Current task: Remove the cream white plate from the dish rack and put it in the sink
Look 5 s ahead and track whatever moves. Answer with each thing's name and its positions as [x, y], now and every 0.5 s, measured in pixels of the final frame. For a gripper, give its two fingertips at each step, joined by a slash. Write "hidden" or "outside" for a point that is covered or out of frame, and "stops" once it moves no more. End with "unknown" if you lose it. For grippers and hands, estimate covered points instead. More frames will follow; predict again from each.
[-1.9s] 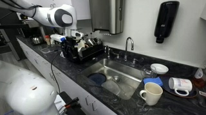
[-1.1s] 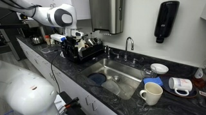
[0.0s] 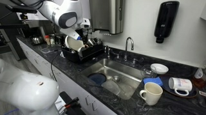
gripper: [85, 44]/[77, 39] [84, 43]/[76, 38] [83, 37]/[76, 31] [81, 34]/[75, 28] [81, 34]/[74, 27] [78, 38]/[71, 33] [78, 36]/[70, 32] [73, 35]/[66, 30] [76, 37]/[69, 33] stops

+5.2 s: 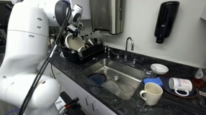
gripper: [73, 39]/[67, 35] [72, 41]/[66, 37] [69, 41]/[67, 40] [68, 39]/[68, 39] [67, 38]/[66, 38] [65, 36]/[65, 36] [69, 35]/[68, 35] [71, 35]/[69, 34] [73, 38]/[70, 35] [70, 39]/[70, 36] [69, 40]/[69, 37]

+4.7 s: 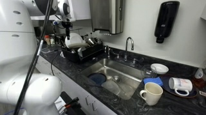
cream white plate: [78, 46] [78, 46] [78, 46] [78, 46] [78, 46] [78, 46] [78, 46] [78, 46] [78, 45] [79, 43] [85, 45]
gripper: [69, 40]/[69, 37] [69, 40]/[69, 37] [71, 40]/[71, 37] [76, 39]/[76, 38] [78, 41]/[78, 40] [78, 42]/[78, 41] [77, 45]/[77, 44] [77, 46]/[77, 46] [77, 44]/[77, 44] [75, 40]/[75, 40] [77, 42]/[78, 42]

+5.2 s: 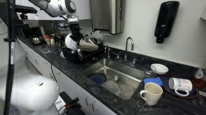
cream white plate: [87, 47] [92, 55] [98, 63] [101, 65] [103, 68] [104, 71] [105, 71] [107, 72] [108, 72] stops
gripper: [79, 45]/[80, 45] [83, 54]/[84, 54] [88, 63]/[88, 62] [92, 66]/[92, 66] [94, 70]/[94, 69] [95, 73]/[95, 72] [95, 74]/[96, 74] [95, 74]/[96, 74] [94, 75]/[97, 72] [91, 72]/[95, 67] [74, 56]/[79, 52]

